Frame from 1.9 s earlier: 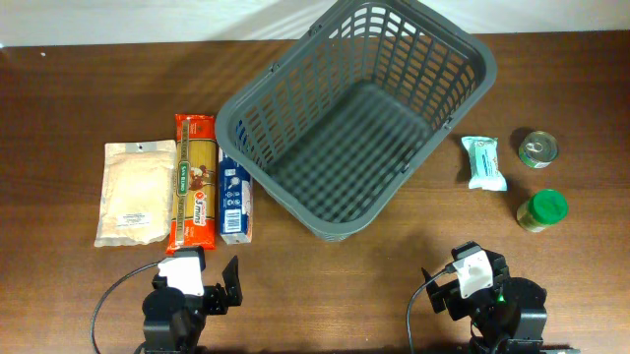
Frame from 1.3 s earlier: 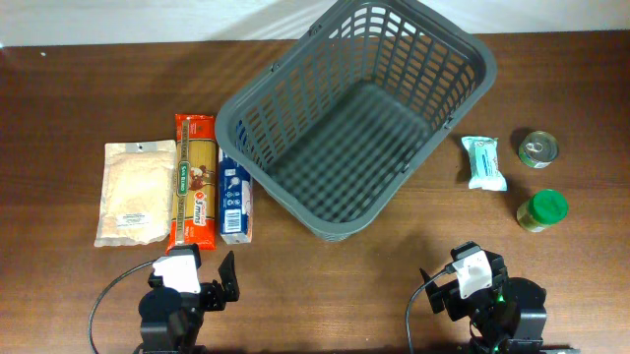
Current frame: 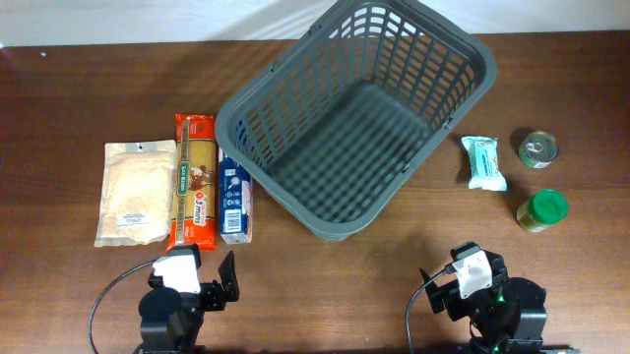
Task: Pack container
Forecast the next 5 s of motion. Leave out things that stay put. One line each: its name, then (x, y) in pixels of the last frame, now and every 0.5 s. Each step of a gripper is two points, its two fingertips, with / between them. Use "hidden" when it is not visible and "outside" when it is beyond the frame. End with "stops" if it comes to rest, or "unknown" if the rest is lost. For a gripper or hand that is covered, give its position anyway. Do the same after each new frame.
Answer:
grey plastic basket: (356, 120) (356, 120) (356, 120) (356, 120) (356, 120) (356, 120) (356, 120) (356, 120) (358, 121) (364, 124) (368, 127)
robot's left gripper: (182, 258)/(230, 255) (181, 257)/(229, 253) (167, 238)/(218, 233) (140, 211)/(201, 205) (164, 143)/(224, 151) (176, 146)/(233, 152) (177, 151)/(230, 147) (219, 181)/(261, 167) (249, 194)/(284, 178) (253, 186)/(279, 173) (256, 178)/(267, 172)
robot's right gripper: (424, 270)/(468, 249) (424, 270)/(468, 249) (424, 270)/(468, 249) (424, 270)/(468, 249) (427, 244)/(474, 230) (428, 237)/(470, 228) (461, 172)/(516, 164) (478, 59)/(538, 63) (515, 47)/(573, 60) (512, 46)/(569, 60) (495, 51)/(546, 64)

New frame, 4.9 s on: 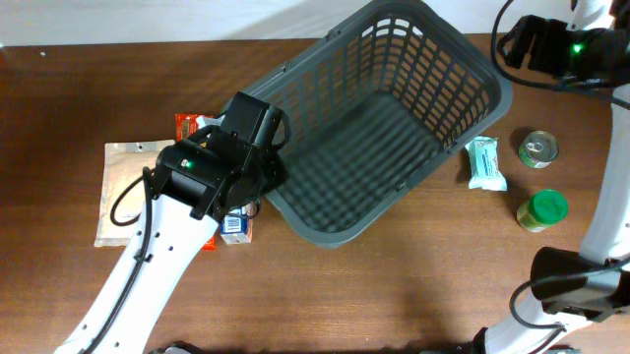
grey plastic basket: (369, 127) (365, 128) (364, 127) (366, 126) (365, 124) (359, 121) (357, 118) stops
robot's left gripper: (256, 178)/(267, 172) (241, 173)/(252, 167) (230, 158)/(242, 153) (232, 156)/(244, 152) (232, 152)/(244, 148) (224, 137)/(236, 133) (223, 119)/(235, 116) (215, 114)/(227, 112) (216, 102)/(228, 100) (218, 91)/(229, 90) (211, 85)/(236, 82)
robot's right gripper: (499, 47)/(551, 61) (490, 62)/(541, 74) (487, 73)/(535, 82) (470, 97)/(506, 101) (480, 100)/(495, 101) (480, 107)/(486, 108) (480, 118)/(485, 119) (480, 128)/(485, 130) (481, 132)/(486, 133) (482, 127)/(487, 129) (483, 123)/(492, 125)

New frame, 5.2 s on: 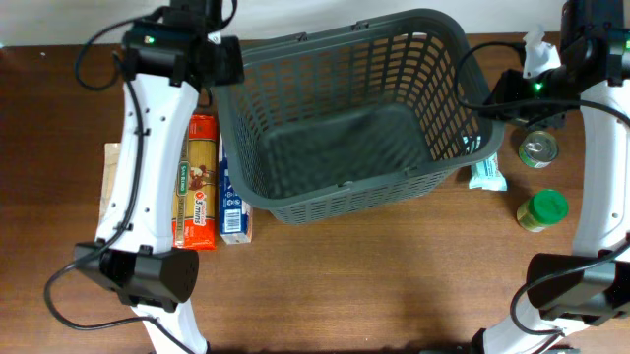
grey plastic basket: (353, 119) (353, 119) (353, 119) (354, 119) (355, 118) (355, 116) (354, 108) (353, 102) stops
robot's left gripper: (202, 67)/(231, 65) (200, 88)/(210, 87) (229, 97)/(230, 97) (211, 99)/(242, 93) (206, 113)/(230, 108) (225, 104)/(233, 103) (224, 81)/(229, 80) (223, 66)/(235, 66) (182, 52)/(231, 54) (116, 52)/(179, 50) (130, 171)/(186, 165)
robot's right gripper: (481, 112)/(497, 116) (484, 75)/(512, 80) (479, 70)/(506, 74) (478, 76)/(504, 80) (478, 79)/(504, 82) (478, 80)/(504, 84) (478, 80)/(504, 84) (478, 80)/(504, 84) (476, 82)/(505, 86) (503, 105)/(545, 106) (594, 148)/outside

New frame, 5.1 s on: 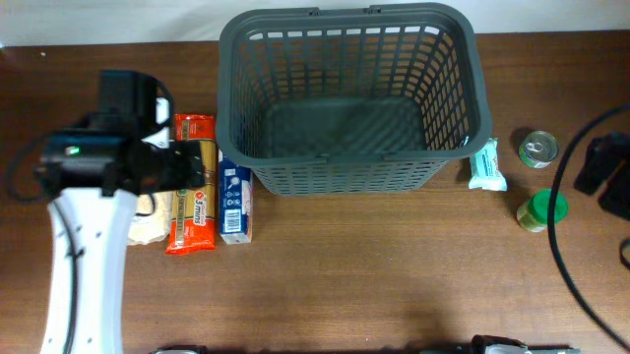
blue tissue multipack: (235, 185) (235, 185) (235, 185) (240, 185) (205, 139) (235, 105) (301, 77) (358, 57) (354, 84) (351, 111) (347, 112)
robot's left gripper: (144, 177)/(197, 171) (189, 215)/(232, 211) (213, 217)/(249, 214) (242, 222)/(245, 222) (209, 187)/(216, 186) (146, 75)/(156, 77) (257, 19)/(263, 29) (303, 69)/(304, 77) (304, 90)/(305, 97) (298, 74)/(308, 119) (256, 13)/(294, 69)
robot's right gripper: (593, 144)/outside (582, 131)/outside (581, 131)/outside (581, 131)/outside (581, 131)/outside (581, 131)/outside (577, 131)/outside stops

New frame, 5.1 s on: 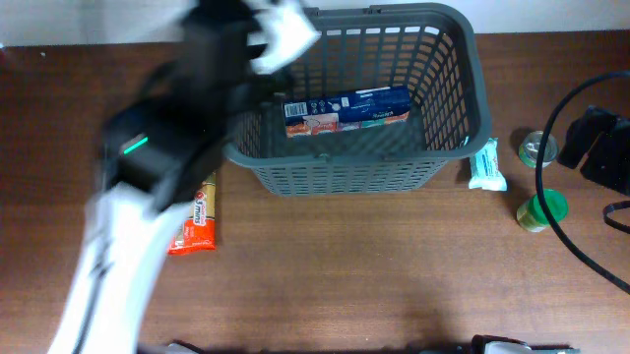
orange spaghetti packet: (194, 184) (194, 184) (194, 184) (194, 184) (192, 180) (181, 146) (163, 61) (262, 60) (360, 59) (338, 95) (332, 128)
robot's left gripper: (195, 1)/(253, 56) (70, 133)/(133, 134) (167, 184)/(211, 183) (177, 189)/(219, 188) (194, 191)/(199, 191) (185, 149)/(188, 149) (128, 40)/(132, 40) (275, 21)/(277, 25) (340, 66)/(341, 69) (320, 68)/(324, 103) (271, 4)/(306, 61)
robot's right gripper: (573, 131)/outside (573, 131)/outside (572, 131)/outside (571, 130)/outside (571, 130)/outside (570, 130)/outside (609, 134)/outside outside outside stops

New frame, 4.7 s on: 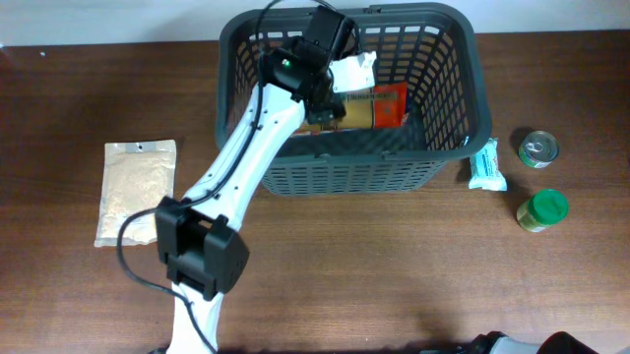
orange spaghetti packet: (329, 109) (333, 134) stops
beige grain pouch: (137, 193) (137, 193) (137, 193) (137, 193) (137, 193) (137, 193) (137, 193) (137, 193) (138, 192) (139, 192) (121, 141)
robot's left gripper: (317, 49)/(329, 100) outside/(204, 24) (60, 128)/(122, 120) (132, 172)/(180, 167) (142, 185)/(183, 182) (139, 188)/(180, 183) (141, 189)/(177, 184) (139, 187)/(180, 179) (145, 186)/(175, 179) (156, 183)/(156, 183) (132, 124)/(132, 124)

